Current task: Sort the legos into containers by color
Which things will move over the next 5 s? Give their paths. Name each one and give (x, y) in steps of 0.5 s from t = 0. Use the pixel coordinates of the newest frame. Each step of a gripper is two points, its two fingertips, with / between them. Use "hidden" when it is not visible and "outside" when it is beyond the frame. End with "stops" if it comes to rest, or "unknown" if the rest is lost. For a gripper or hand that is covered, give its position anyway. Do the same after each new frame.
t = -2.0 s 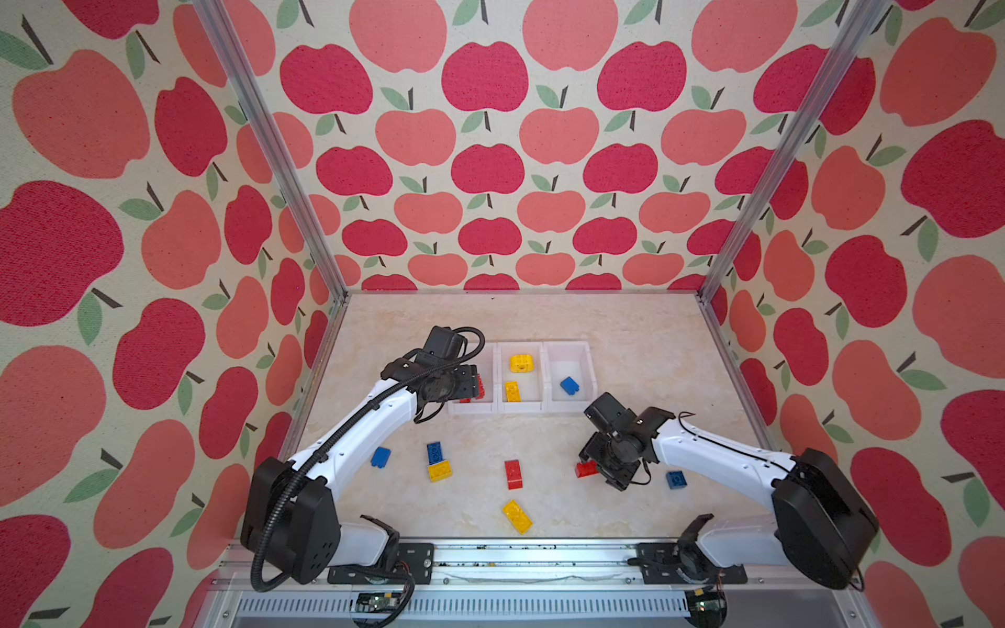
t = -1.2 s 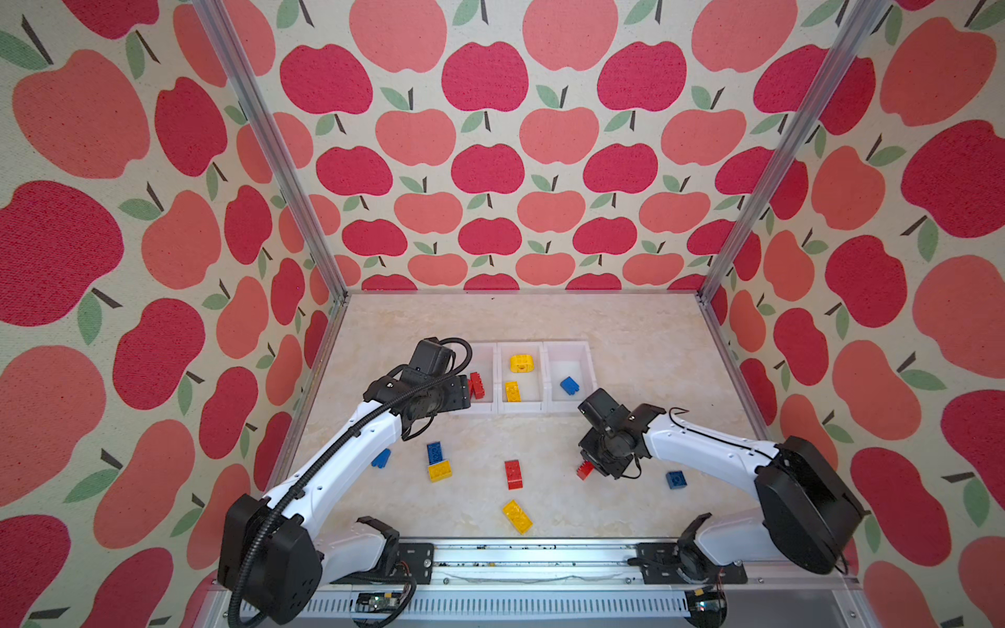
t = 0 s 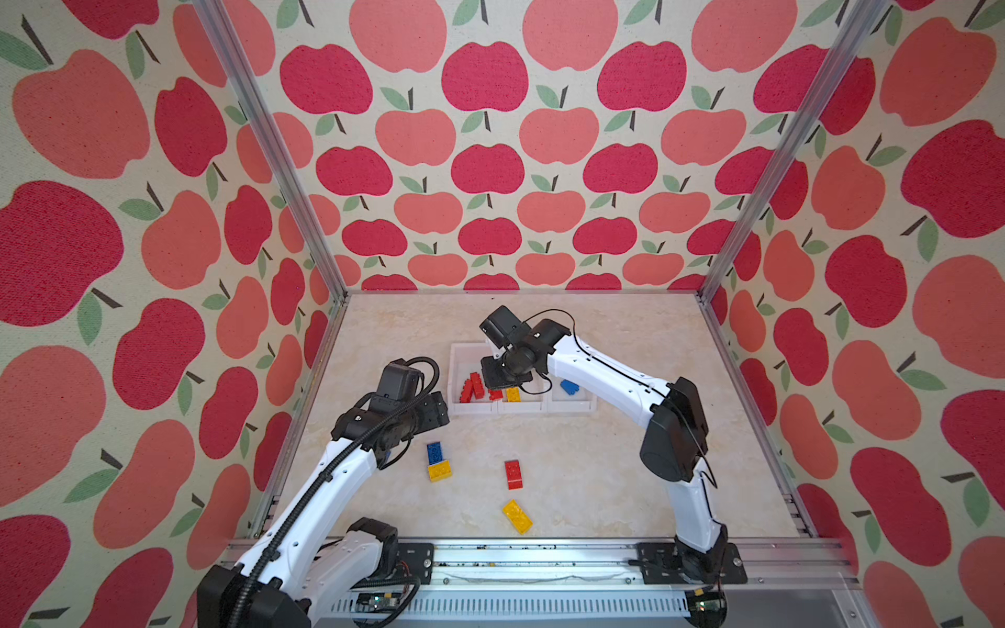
left gripper: (424, 429)/(446, 421) (422, 430)/(444, 423) (421, 432)/(443, 424) (422, 433)/(444, 426) (423, 438)/(445, 431) (427, 445)/(450, 439) (427, 451)/(451, 445) (428, 452)/(448, 448) (438, 444)/(455, 441) (473, 417)/(489, 416) (513, 393)/(528, 394)
right gripper: (487, 386)/(504, 385) (480, 379)/(497, 378) (477, 376)/(497, 374) (476, 375)/(499, 372) (483, 387)/(506, 383) (501, 409)/(523, 405) (513, 420)/(535, 415) (522, 423)/(544, 420) (535, 428)/(557, 427) (554, 433)/(575, 435) (571, 438)/(591, 443)

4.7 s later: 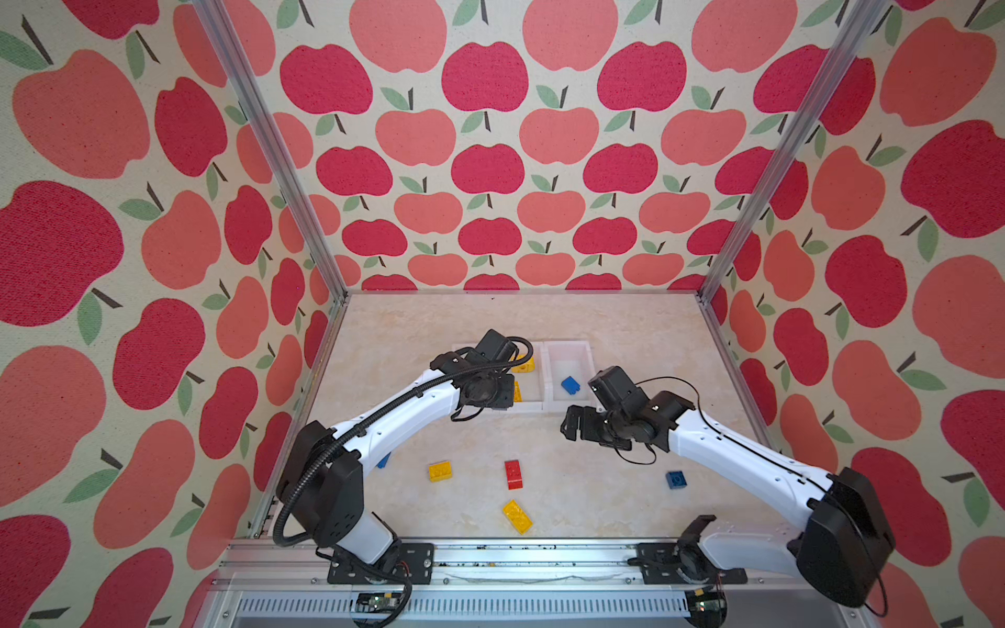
left gripper: (492, 403)/(507, 403) (527, 386)/(543, 388) (552, 373)/(567, 376) (556, 370)/(574, 374) (552, 369)/(575, 374) (541, 374)/(565, 379) (518, 384)/(542, 386) (492, 394)/(516, 394) (481, 397)/(505, 396) stops
right gripper: (564, 435)/(584, 438) (577, 441)/(596, 447) (586, 445)/(605, 453) (590, 445)/(609, 453) (594, 443)/(613, 451) (619, 450)/(638, 458) (649, 451)/(669, 468) (662, 449)/(682, 474) (665, 455)/(683, 481) (666, 462)/(683, 487) (667, 466)/(681, 483)

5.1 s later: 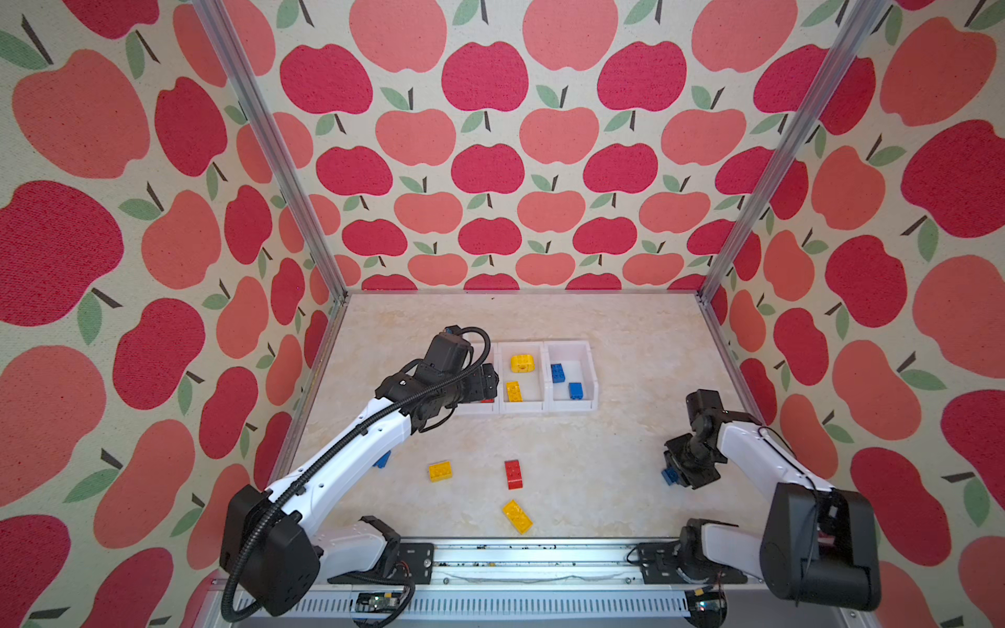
square blue lego brick: (671, 476) (671, 475) (665, 464) (646, 438) (607, 386) (578, 358) (570, 360) (572, 367) stops
left gripper: (474, 399)/(498, 396) (472, 399)/(496, 396) (468, 403)/(491, 399) (463, 408)/(486, 403) (454, 415)/(478, 411) (448, 420)/(471, 415) (444, 424)/(466, 418) (443, 424)/(465, 418) (441, 425)/(463, 419) (422, 429)/(443, 418) (397, 429)/(415, 413)
right gripper: (667, 466)/(680, 482) (667, 466)/(680, 481) (661, 455)/(674, 470) (641, 429)/(656, 442) (600, 379)/(616, 387) (570, 356)/(588, 358) (561, 358)/(579, 358) (557, 358)/(583, 360) (557, 358)/(583, 360) (564, 366)/(587, 367) (567, 383)/(590, 385)

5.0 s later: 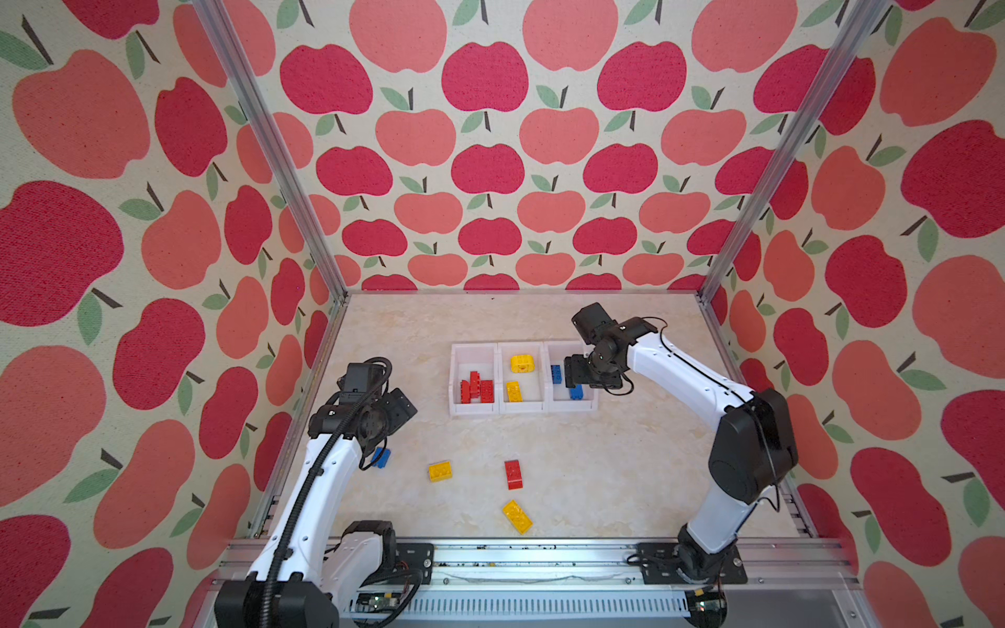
left gripper: (397, 429)/(415, 413) (385, 436)/(400, 419) (382, 449)/(399, 430) (374, 463)/(393, 443) (374, 463)/(388, 449) (383, 453)/(397, 439) (408, 426)/(422, 415) (432, 399)/(446, 391) (481, 377)/(495, 372) (525, 365)/(541, 362) (550, 363)/(566, 363)
right gripper: (567, 383)/(590, 385) (568, 396)/(592, 397) (568, 400)/(592, 402) (568, 400)/(592, 402) (568, 397)/(592, 399) (571, 401)/(594, 403) (577, 412)/(600, 414) (583, 422)/(605, 425) (585, 425)/(607, 428) stops

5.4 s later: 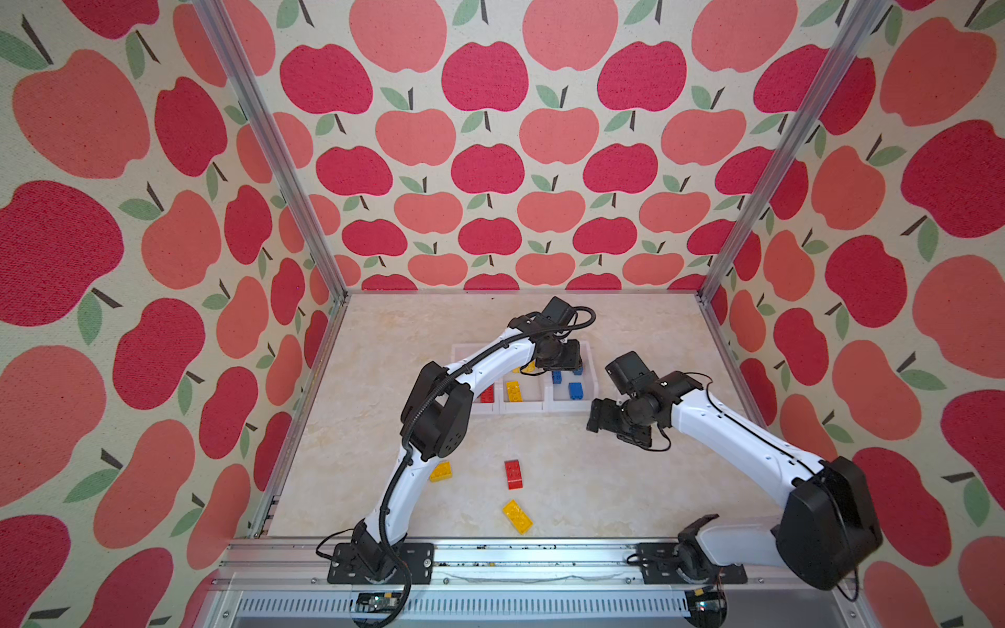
long red lego brick: (513, 474) (513, 474) (513, 474) (513, 474) (513, 474) (513, 474) (513, 474) (513, 474) (513, 472) (511, 462) (501, 421)
left gripper: (561, 367)/(576, 367) (560, 371)/(580, 371) (558, 371)/(580, 371) (550, 375)/(572, 375) (531, 391)/(553, 391) (517, 427)/(540, 429) (507, 454)/(533, 457) (504, 466)/(528, 469) (504, 471)/(524, 472) (503, 461)/(522, 461) (493, 421)/(511, 421)

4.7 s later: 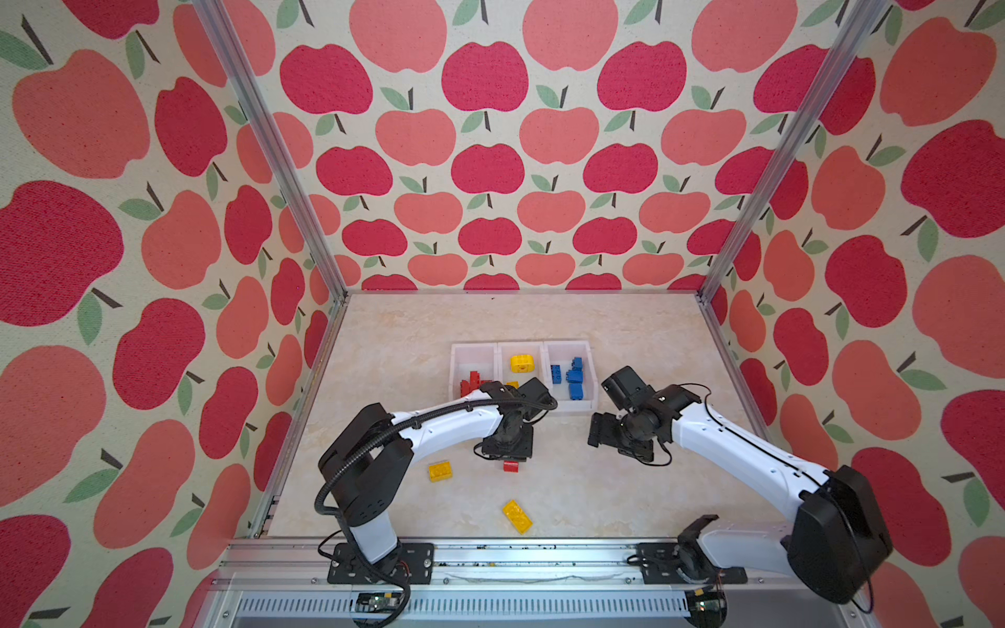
long red lego brick: (510, 458) (495, 396) (480, 369) stops
left gripper: (502, 457)/(521, 457) (487, 397)/(504, 397) (473, 369)/(490, 367) (476, 366)/(493, 364) (472, 363)/(495, 362) (467, 369)/(490, 366) (456, 384)/(479, 381) (444, 397)/(465, 392) (437, 403)/(458, 397) stops
right gripper: (590, 443)/(612, 447) (587, 433)/(609, 438) (584, 430)/(606, 435) (584, 430)/(606, 435) (584, 430)/(606, 435) (570, 443)/(591, 444) (540, 471)/(560, 464) (517, 503)/(537, 490) (506, 523)/(527, 506) stops

